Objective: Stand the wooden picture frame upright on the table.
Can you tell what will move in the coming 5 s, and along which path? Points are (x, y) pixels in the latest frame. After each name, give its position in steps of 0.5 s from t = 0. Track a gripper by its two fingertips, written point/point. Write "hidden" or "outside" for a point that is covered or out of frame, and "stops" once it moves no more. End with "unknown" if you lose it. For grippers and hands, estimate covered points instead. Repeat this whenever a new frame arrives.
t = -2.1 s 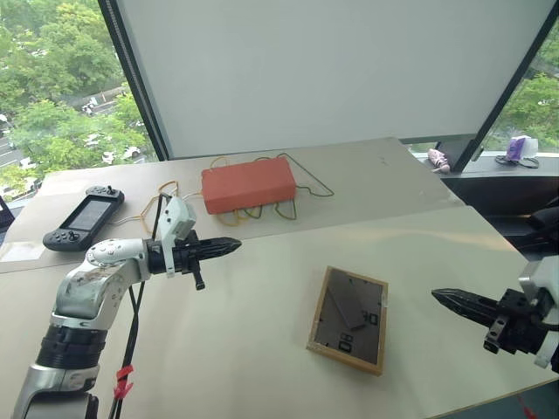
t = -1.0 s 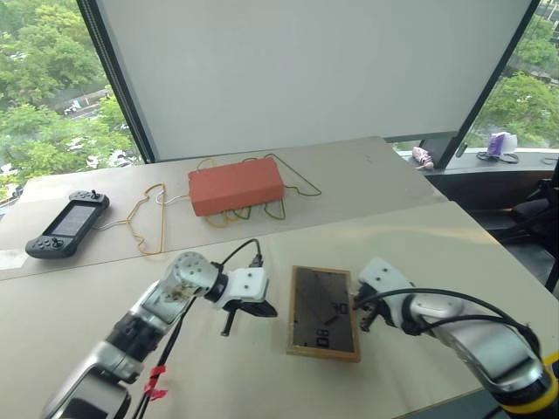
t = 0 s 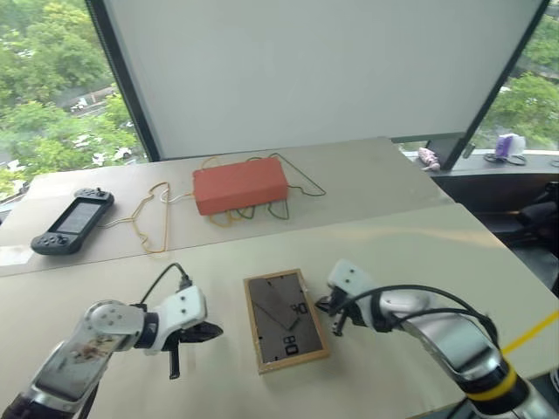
wooden picture frame: (286, 320) (281, 321) (274, 322) (259, 327) (244, 338) (241, 341) (248, 336) (254, 332) (259, 330) (263, 329) (264, 328)
left gripper: (223, 331)/(223, 333) (233, 321)/(232, 333) (255, 315)/(253, 338) (261, 314)/(258, 345) (242, 326)/(240, 359) (238, 330)/(237, 361) (243, 331)/(241, 354) (247, 332)/(245, 346) (252, 332)/(249, 342) (255, 332)/(252, 342) (257, 331)/(254, 341)
right gripper: (314, 305)/(314, 303) (318, 315)/(318, 313) (308, 319)/(308, 316) (296, 328)/(296, 326) (295, 335)/(295, 332) (285, 336)/(287, 332) (266, 323)/(272, 315) (246, 311)/(257, 298) (242, 318)/(252, 300) (246, 334)/(255, 307) (278, 318)/(286, 292)

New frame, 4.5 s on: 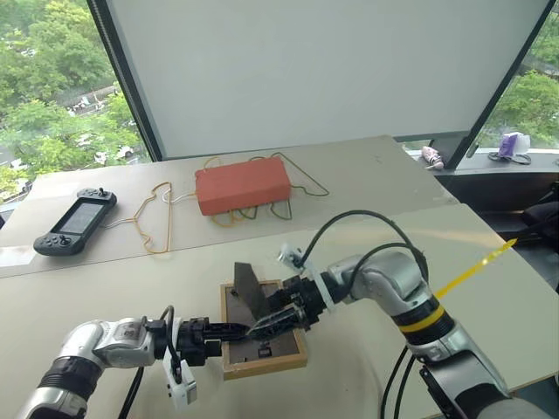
wooden picture frame: (263, 329) (264, 328) (266, 327) (266, 325) (267, 325) (269, 326) (271, 324) (279, 318) (276, 310) (273, 306) (272, 305)
left gripper: (255, 332)/(252, 342) (257, 331)/(254, 341) (259, 329)/(256, 340) (260, 326)/(257, 336) (260, 326)/(258, 337) (261, 327)/(258, 337) (263, 327)/(261, 337) (272, 322)/(270, 333) (272, 315)/(269, 326) (267, 311)/(265, 321) (267, 309)/(264, 320)
right gripper: (246, 334)/(255, 307) (278, 318)/(286, 292) (310, 302)/(318, 276) (326, 322)/(326, 282) (286, 290)/(291, 263) (251, 296)/(259, 274) (238, 325)/(247, 299) (249, 316)/(256, 292) (273, 308)/(280, 289) (337, 307)/(329, 269) (305, 299)/(298, 275)

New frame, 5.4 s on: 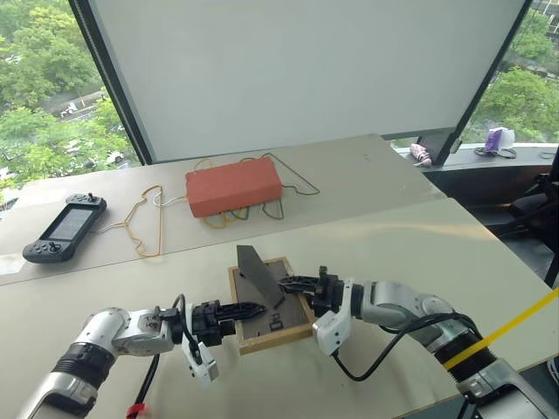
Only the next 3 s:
wooden picture frame: (271, 304) (276, 291) (298, 234) (293, 250) (298, 255) (310, 251) (301, 251)
left gripper: (266, 308)/(264, 319) (251, 288)/(255, 317) (236, 297)/(243, 326) (239, 298)/(247, 327) (234, 293)/(245, 321) (204, 272)/(227, 294) (183, 279)/(211, 286)
right gripper: (282, 295)/(278, 282) (290, 284)/(287, 271) (304, 257)/(308, 246) (301, 276)/(309, 263) (312, 288)/(324, 268) (343, 291)/(362, 277) (362, 293)/(361, 283)

